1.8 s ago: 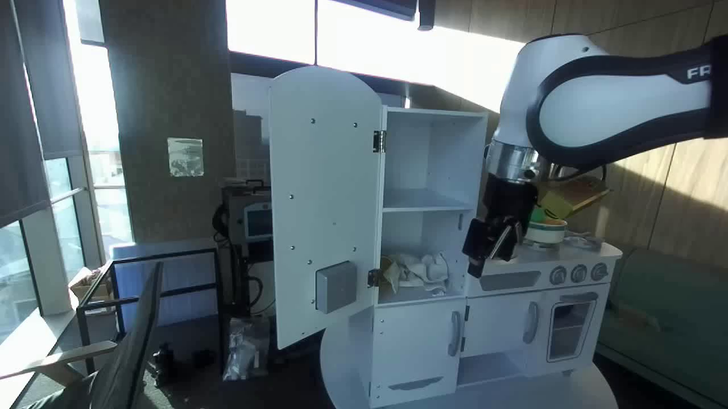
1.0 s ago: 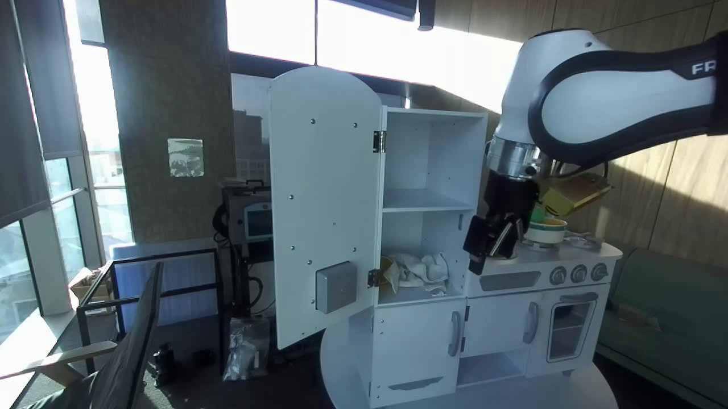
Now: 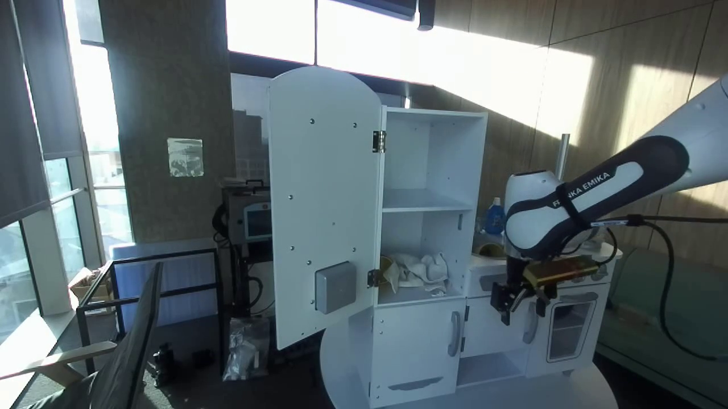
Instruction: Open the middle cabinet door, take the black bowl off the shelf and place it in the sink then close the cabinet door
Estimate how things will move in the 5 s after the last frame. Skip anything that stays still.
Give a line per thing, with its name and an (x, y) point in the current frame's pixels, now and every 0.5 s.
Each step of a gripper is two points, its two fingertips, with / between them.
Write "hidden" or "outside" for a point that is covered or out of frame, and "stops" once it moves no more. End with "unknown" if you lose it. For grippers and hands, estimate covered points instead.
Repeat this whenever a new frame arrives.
white cabinet door with gray handle: (500, 323) (500, 323) (500, 323) (500, 323) (500, 323) (500, 323) (500, 323) (503, 326) (509, 331) stops
gripper: (539, 315)/(507, 323) (554, 310)/(525, 320) (552, 320)/(524, 328) (549, 317)/(522, 326) (555, 308)/(530, 319) (542, 312)/(521, 323) (537, 317)/(530, 321) (541, 322)/(535, 324) (559, 334)/(545, 343) (562, 325)/(539, 348) (558, 287)/(542, 313)

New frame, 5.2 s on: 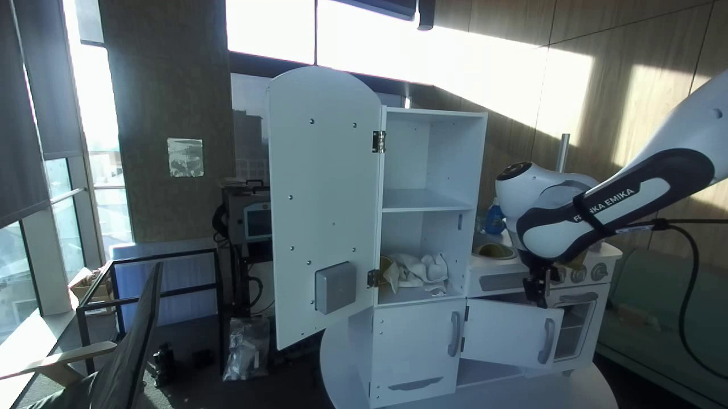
white cabinet door with gray handle: (512, 334) (512, 334) (512, 334) (514, 337) (513, 349) (504, 360) (493, 364) (493, 364) (493, 364) (486, 364) (468, 364)
gripper: (554, 280)/(543, 305) (550, 292)/(541, 313) (535, 311)/(530, 330) (533, 317)/(525, 335) (532, 328)/(522, 343) (524, 338)/(512, 352) (514, 328)/(502, 342) (533, 308)/(518, 313) (542, 326)/(523, 333) (527, 337)/(507, 349) (513, 337)/(493, 349)

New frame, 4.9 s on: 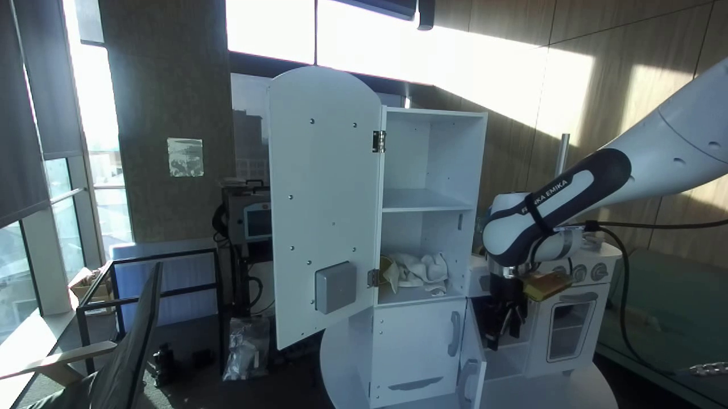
gripper: (514, 337)/(494, 349) (517, 332)/(494, 342) (531, 335)/(499, 339) (530, 341)/(496, 334) (522, 337)/(488, 327) (524, 335)/(491, 321) (529, 336)/(498, 326) (527, 345)/(497, 334) (529, 353)/(499, 338) (528, 352)/(499, 334) (524, 342)/(497, 322)

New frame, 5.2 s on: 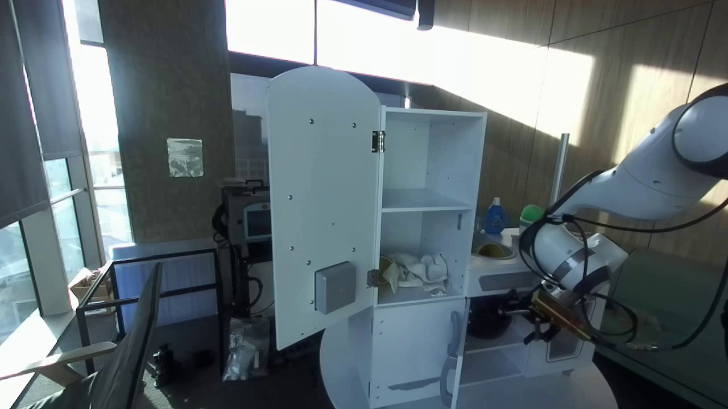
black bowl with colored blocks: (488, 317) (488, 317) (488, 317) (488, 317) (489, 321) (498, 327) (514, 337) (526, 346) (536, 354) (539, 341) (538, 325)
gripper: (524, 343)/(497, 322) (523, 346)/(497, 323) (516, 344)/(492, 324) (504, 337)/(494, 329) (509, 340)/(506, 338) (523, 343)/(520, 341) (545, 351)/(542, 350) (568, 366)/(564, 365) (577, 363)/(573, 363) (575, 340)/(571, 340) (571, 318)/(567, 319)

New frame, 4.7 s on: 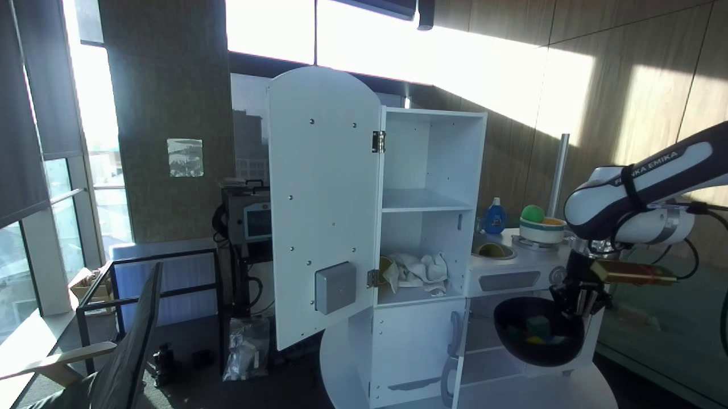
black bowl with colored blocks: (539, 331) (537, 321) (535, 311) (533, 301) (520, 283) (508, 264) (500, 237) (503, 215) (506, 193) (506, 210) (502, 221)
gripper: (573, 329)/(569, 329) (569, 311)/(566, 312) (562, 300)/(560, 300) (554, 290)/(551, 291) (541, 269)/(538, 270) (542, 268)/(538, 267) (535, 239)/(531, 238) (562, 202)/(558, 201) (536, 200)/(533, 199) (538, 215)/(534, 215) (534, 225)/(531, 224)

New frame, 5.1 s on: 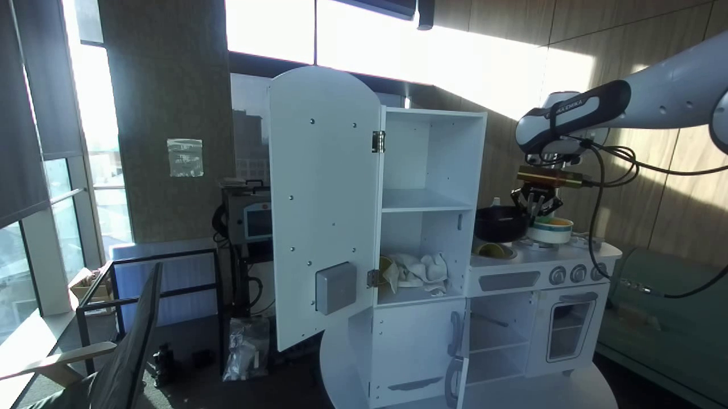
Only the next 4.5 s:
gripper: (532, 226)/(528, 226) (539, 227)/(521, 224) (558, 222)/(523, 218) (574, 238)/(538, 240) (583, 243)/(555, 252) (576, 255)/(551, 267) (566, 271)/(543, 284) (507, 299)/(491, 318) (457, 314)/(437, 324) (447, 336)/(429, 346)

